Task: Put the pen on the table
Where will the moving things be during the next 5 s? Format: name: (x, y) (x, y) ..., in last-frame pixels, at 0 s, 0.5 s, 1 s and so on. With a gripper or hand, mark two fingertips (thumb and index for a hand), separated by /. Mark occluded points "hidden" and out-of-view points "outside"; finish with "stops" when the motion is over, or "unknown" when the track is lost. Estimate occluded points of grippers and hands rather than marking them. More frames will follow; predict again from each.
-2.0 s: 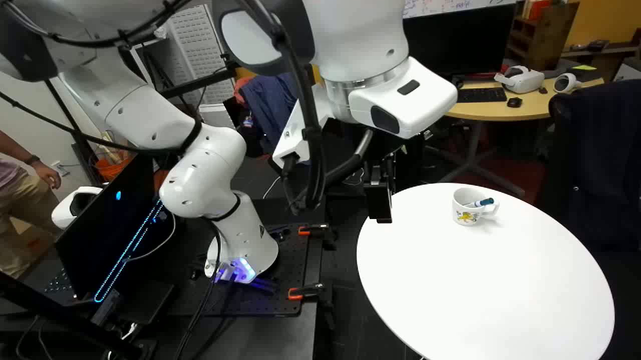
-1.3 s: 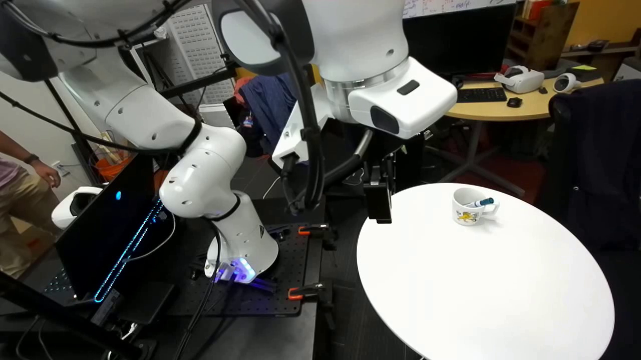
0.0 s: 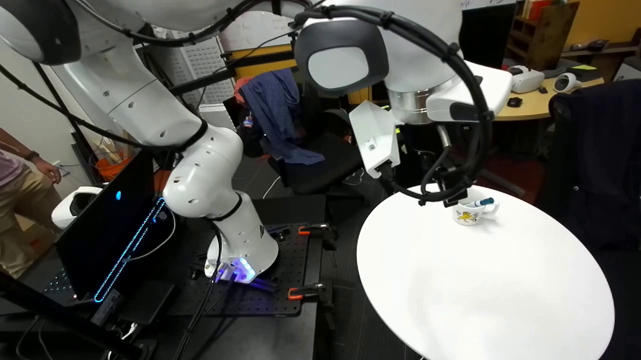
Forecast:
human hand with wristwatch on the right: (50, 181)/(57, 183) (51, 179)/(58, 182) (53, 175)/(60, 179) (55, 172)/(63, 175) (57, 168)/(65, 172) (58, 167)/(65, 170) (55, 174)/(62, 178) (49, 181)/(56, 185) stops
human hand with VR controller on the left: outside outside outside outside (30, 138)/(40, 144) (47, 141)/(57, 147) outside outside outside outside outside
gripper: (452, 203)/(431, 169) (451, 197)/(421, 167) (464, 204)/(434, 176) (470, 206)/(451, 177) (463, 196)/(449, 170) (476, 202)/(458, 178) (485, 204)/(466, 181) (488, 209)/(468, 185) (488, 202)/(464, 179) (492, 195)/(468, 173) (504, 202)/(478, 180)

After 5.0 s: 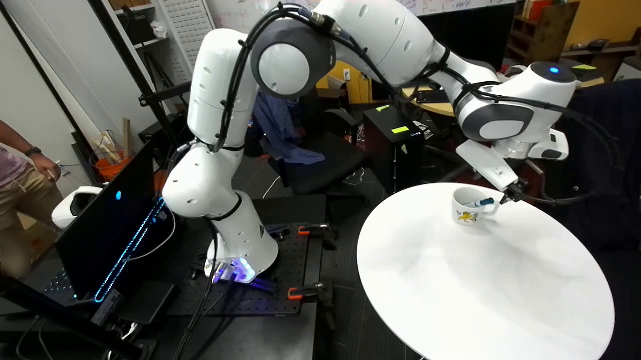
green-capped marker pen: (476, 205) (476, 205) (476, 205) (476, 205) (476, 205) (476, 205) (476, 205) (476, 205) (476, 204) (474, 200) (470, 191)
gripper: (504, 202)/(478, 180) (509, 206)/(484, 184) (501, 207)/(478, 184) (498, 208)/(476, 184) (497, 212)/(475, 188) (497, 211)/(478, 190) (496, 209)/(481, 191) (495, 210)/(481, 193) (490, 203)/(484, 197) (488, 200)/(483, 194) (482, 189)/(477, 183)

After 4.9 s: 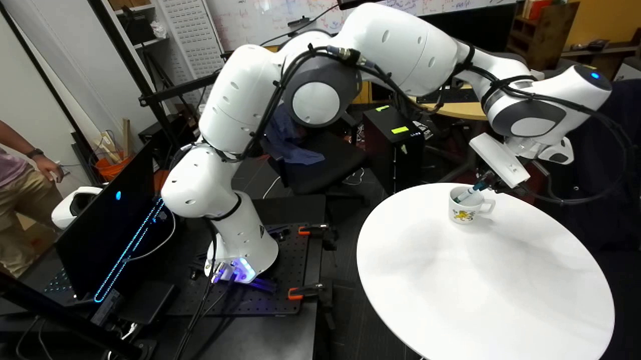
green-capped marker pen: (470, 192) (471, 187) (473, 182) (481, 180) (491, 179) (507, 191) (522, 230) (522, 253) (511, 264) (499, 271) (486, 279)
gripper: (483, 190)/(478, 185) (481, 183)/(476, 177) (484, 179)/(478, 174) (486, 173)/(480, 168) (497, 170)/(491, 165) (517, 184)/(511, 178) (534, 223)/(529, 215) (531, 258)/(527, 251) (523, 256)/(519, 249) (523, 265)/(512, 242) (496, 247)/(483, 221)

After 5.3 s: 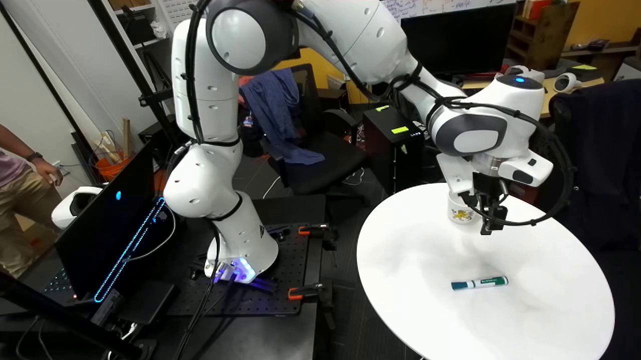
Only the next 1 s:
gripper: (486, 233)/(473, 208) (481, 220)/(467, 195) (483, 215)/(468, 190)

